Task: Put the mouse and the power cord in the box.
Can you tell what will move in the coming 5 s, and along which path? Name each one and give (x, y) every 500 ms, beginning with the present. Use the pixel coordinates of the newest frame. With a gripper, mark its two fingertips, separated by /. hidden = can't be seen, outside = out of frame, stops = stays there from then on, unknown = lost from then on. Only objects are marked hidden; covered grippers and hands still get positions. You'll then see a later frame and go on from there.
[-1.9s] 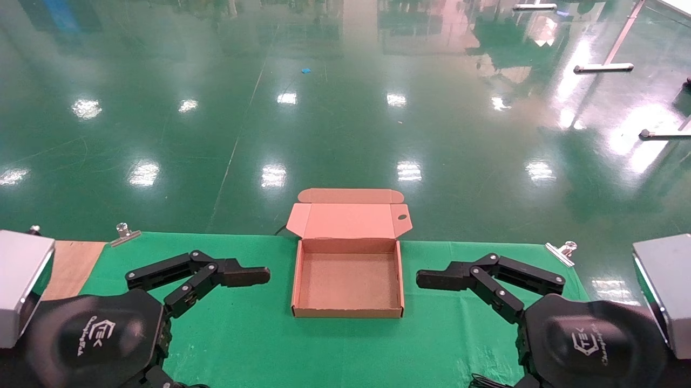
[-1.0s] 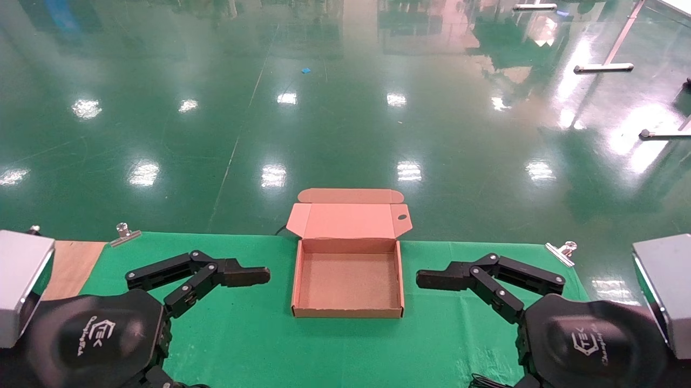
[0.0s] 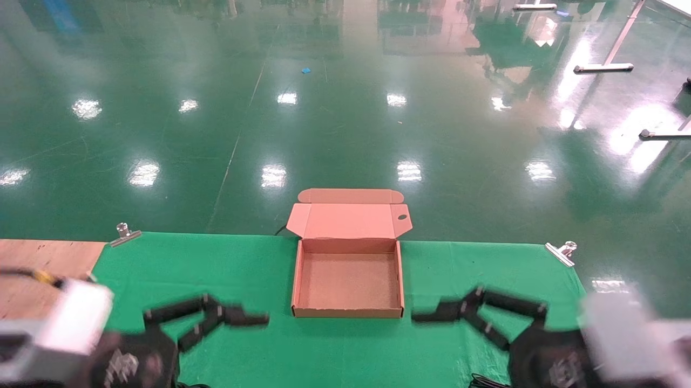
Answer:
black bundled power cord: (184, 386) (184, 386) (184, 386) (184, 386) (184, 386) (184, 386) (184, 386) (181, 383) (200, 314) (257, 220) (299, 167)
black wired mouse: (497, 384) (497, 384) (497, 384) (497, 384) (497, 384) (497, 384) (497, 386) (494, 385) (511, 332) (422, 236) (412, 201)
robot's left gripper: outside/(257, 337) outside/(213, 372) outside/(176, 365) outside/(168, 367) outside/(168, 368) outside/(166, 370) outside/(164, 381) (163, 387)/(166, 376) (189, 315)/(191, 305) (244, 220)/(246, 211) (282, 173)/(284, 163)
robot's right gripper: outside/(420, 360) outside outside/(505, 383) outside/(503, 372) outside/(503, 371) outside/(503, 373) outside/(504, 385) (502, 386)/(499, 379) (478, 313)/(476, 309) (434, 216)/(433, 212) (410, 177)/(409, 173)

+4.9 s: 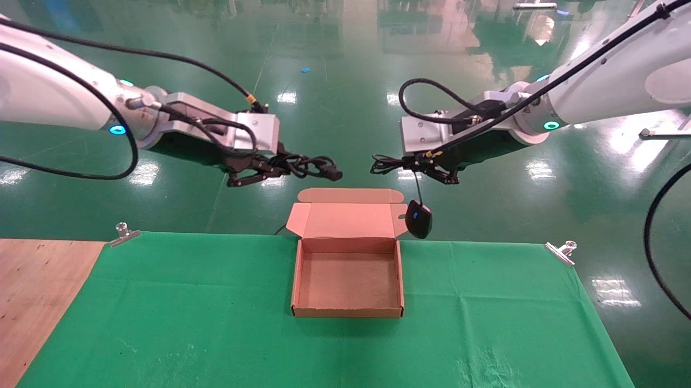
black bundled power cord: (297, 166) (310, 169) (328, 208) (347, 256) (351, 272) (350, 280) (350, 287) stops
black wired mouse: (412, 199) (410, 207) (427, 225) (449, 247) (424, 241) (387, 229) (357, 222) (354, 235) (351, 249) (351, 254) (352, 255)
robot's left gripper: (278, 176)/(279, 166) (296, 163)/(298, 154) (325, 205)/(325, 197) (344, 263)/(345, 256) (347, 265)/(348, 255) (325, 258)/(321, 235) (244, 256)/(227, 217) (223, 266)/(201, 223) (222, 266)/(199, 223) (227, 265)/(204, 221) (245, 264)/(222, 215)
robot's right gripper: (411, 180)/(410, 176) (414, 189)/(413, 185) (431, 225)/(430, 222) (451, 230)/(451, 226) (448, 228)/(448, 225) (408, 213)/(407, 209) (351, 201)/(350, 197) (346, 249)/(345, 246) (364, 259)/(363, 255) (363, 270)/(361, 258) (348, 316)/(350, 284)

